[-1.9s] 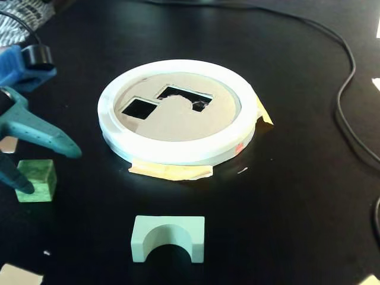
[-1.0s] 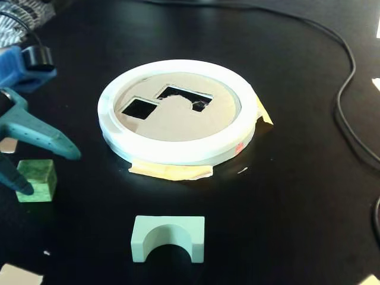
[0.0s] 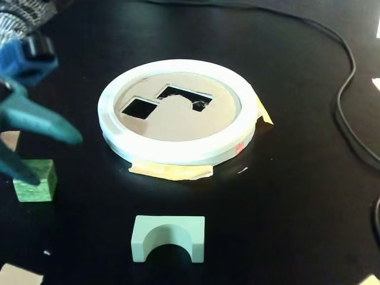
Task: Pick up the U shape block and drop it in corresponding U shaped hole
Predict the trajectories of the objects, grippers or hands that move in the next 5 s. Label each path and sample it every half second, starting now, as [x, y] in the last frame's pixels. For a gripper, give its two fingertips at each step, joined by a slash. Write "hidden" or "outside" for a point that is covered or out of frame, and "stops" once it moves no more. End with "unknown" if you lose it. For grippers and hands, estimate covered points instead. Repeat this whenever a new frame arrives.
mint green U-shaped block: [168, 237] [168, 237] [168, 237] [168, 237] [168, 237] [166, 226] [164, 214] [160, 180] [154, 118] [149, 61] [155, 63]
gripper: [53, 193]/[9, 207] [70, 151]/[37, 160] [126, 172]/[108, 137] [149, 197]/[135, 153] [149, 208]/[138, 171] [149, 210]/[147, 200] [149, 208]/[149, 207] [155, 200]/[155, 200] [138, 102]/[138, 102] [137, 72]/[137, 72] [135, 60]/[135, 60]

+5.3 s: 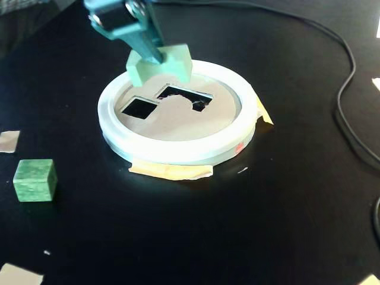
mint green U-shaped block: [159, 64] [179, 70] [182, 76] [182, 88] [183, 93] stops
gripper: [148, 73]/[148, 73] [166, 79]/[166, 79] [169, 81]/[169, 81] [168, 93]/[168, 90] [171, 100]/[174, 90] [175, 91]/[177, 68] [178, 30]/[173, 5] [169, 17]/outside [177, 33]/outside [170, 66]/[163, 33] [178, 78]/[167, 46]

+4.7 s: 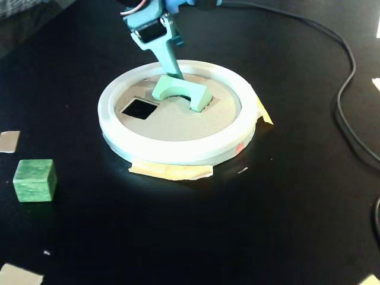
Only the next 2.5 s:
gripper: [173, 74]/[166, 41] [180, 79]/[168, 48] [171, 86]/[159, 57] [211, 11]/outside [177, 81]/[115, 75] [83, 60]/[18, 71]

